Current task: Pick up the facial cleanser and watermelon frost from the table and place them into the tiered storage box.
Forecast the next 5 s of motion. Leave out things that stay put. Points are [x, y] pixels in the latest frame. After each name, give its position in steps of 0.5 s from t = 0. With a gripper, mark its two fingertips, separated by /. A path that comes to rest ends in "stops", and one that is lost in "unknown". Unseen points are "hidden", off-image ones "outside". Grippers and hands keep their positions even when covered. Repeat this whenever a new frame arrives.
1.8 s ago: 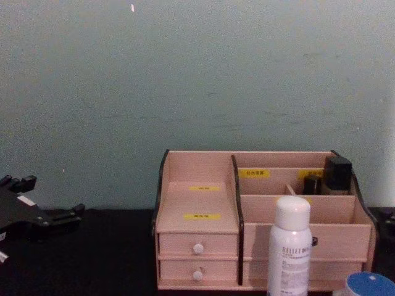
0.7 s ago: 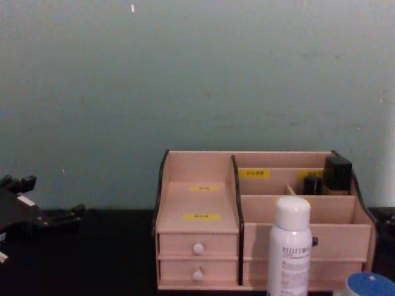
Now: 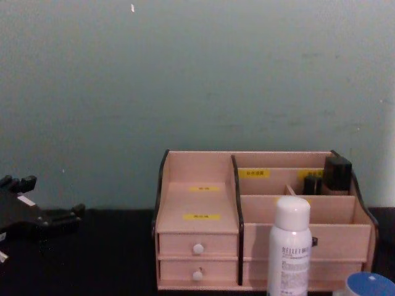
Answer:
white spray bottle: [289, 262] [289, 262] [289, 262] [289, 262] [289, 262] [289, 262] [289, 262] [290, 262] [291, 261] [294, 237] [295, 176]
robot's right gripper: outside [364, 227]/outside [324, 266]/[356, 227] [297, 275]/[328, 240] [280, 266]/[312, 236] [270, 267]/[302, 238] [267, 268]/[299, 239] [271, 263]/[295, 242] [274, 260]/[293, 244] [274, 248]/[292, 231] [278, 161]/[297, 151]

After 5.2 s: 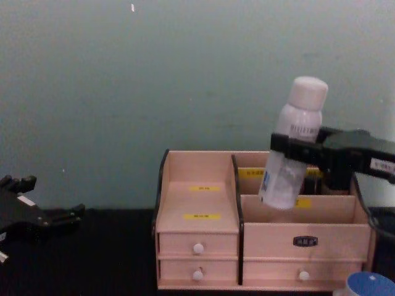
white spray bottle: [294, 143] [291, 129] [285, 138] [281, 149] [276, 164] [275, 168] [274, 170] stops
robot's right gripper: [277, 139]/[297, 130] [274, 127]/[295, 120] [269, 136]/[290, 129] [266, 148]/[286, 141] [261, 166]/[282, 159] [261, 172]/[281, 164] [259, 172]/[283, 164] [255, 174]/[289, 162] [260, 155]/[295, 141] [302, 144]/[337, 129] [355, 187]/[387, 167]

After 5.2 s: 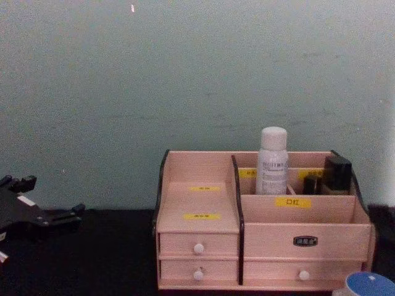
clear jar with blue lid: [365, 295] [365, 295] [365, 295] [365, 295] [365, 295] [365, 295] [365, 295] [365, 295] [365, 295] [351, 285] [326, 266]
robot's right gripper: [374, 215]/outside [383, 285]/outside outside outside/[392, 275] outside/[389, 277] outside/[387, 279] outside/[387, 280] outside/[384, 281] outside/[382, 283] outside/[382, 280] [338, 277]/[355, 256]

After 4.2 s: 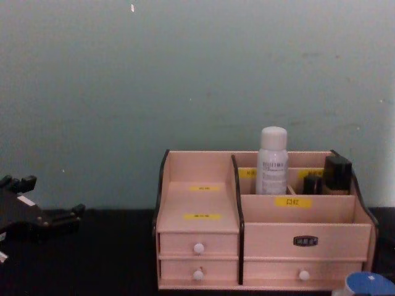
clear jar with blue lid: [365, 295] [341, 277] [316, 258] [276, 223] [242, 194] [219, 177] [208, 178] [199, 184] [199, 187] stops
robot's right gripper: outside/[382, 283] outside/[376, 275] [319, 259]/[336, 238] [267, 208]/[286, 190] [224, 182]/[246, 168] [207, 167]/[231, 156] [193, 169]/[217, 159] [188, 176]/[212, 167] [188, 178]/[212, 170] [189, 179]/[213, 170] [184, 181]/[217, 169]

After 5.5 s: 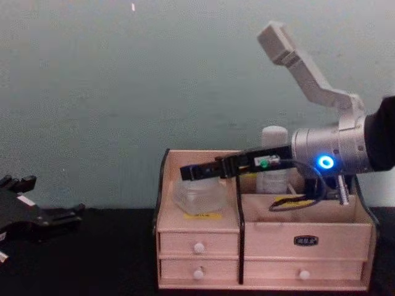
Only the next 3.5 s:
robot's right gripper: [185, 174]/[218, 162] [199, 147]/[233, 137] [279, 156]/[309, 146] outside outside outside stops

